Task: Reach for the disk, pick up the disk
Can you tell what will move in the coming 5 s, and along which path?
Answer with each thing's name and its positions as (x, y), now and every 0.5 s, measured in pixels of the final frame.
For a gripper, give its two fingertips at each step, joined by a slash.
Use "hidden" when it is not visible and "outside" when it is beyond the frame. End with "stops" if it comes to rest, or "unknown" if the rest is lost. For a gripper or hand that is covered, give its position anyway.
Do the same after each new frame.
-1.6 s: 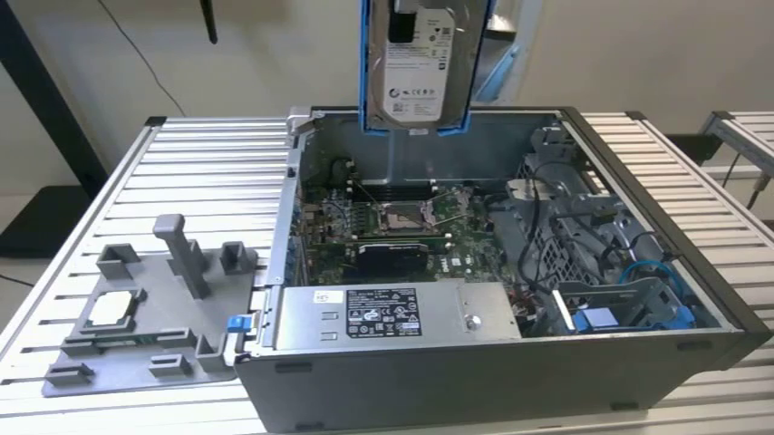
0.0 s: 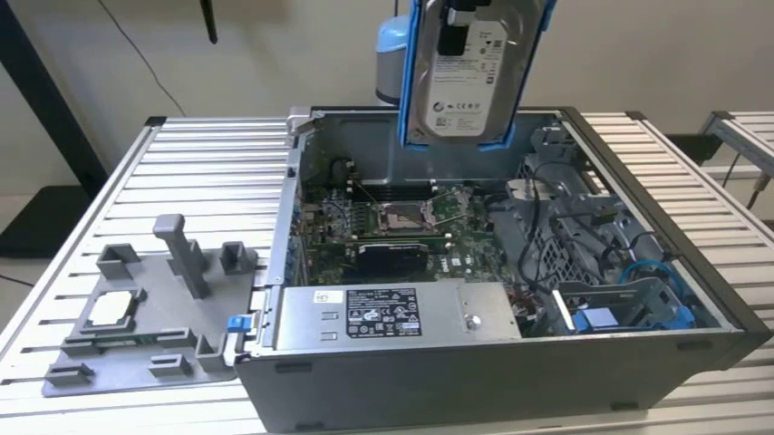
hard disk in blue caddy: (473, 62) (490, 67) (508, 74) (521, 81) (533, 89) (546, 97) (561, 105) (585, 115) (611, 125) (637, 135) (658, 145)
gripper: (465, 76)/(465, 76) (480, 81)/(480, 81) (497, 86)/(497, 86) (508, 99)/(508, 99) (517, 109)/(517, 109) (528, 118)/(528, 118) (540, 127)/(540, 127) (555, 137)/(555, 137) (588, 152)/(588, 152) (611, 164)/(611, 164) (629, 173)/(629, 173)

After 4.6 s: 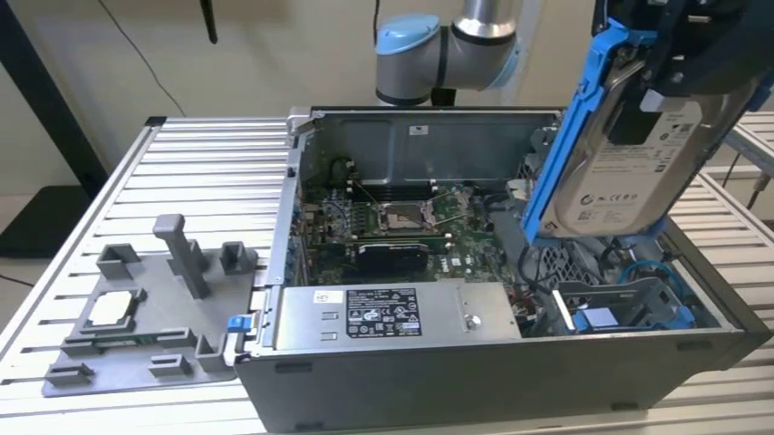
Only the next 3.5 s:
hard disk in blue caddy: (642, 137) (662, 147) (680, 157) (686, 171) (687, 182) (681, 187) (675, 193) (670, 197)
gripper: (614, 166)/(614, 166) (632, 175)/(632, 175) (647, 184)/(647, 184) (658, 196)/(658, 196) (655, 206)/(655, 206) (646, 217)/(646, 217) (636, 214)/(636, 214) (643, 210)/(643, 210)

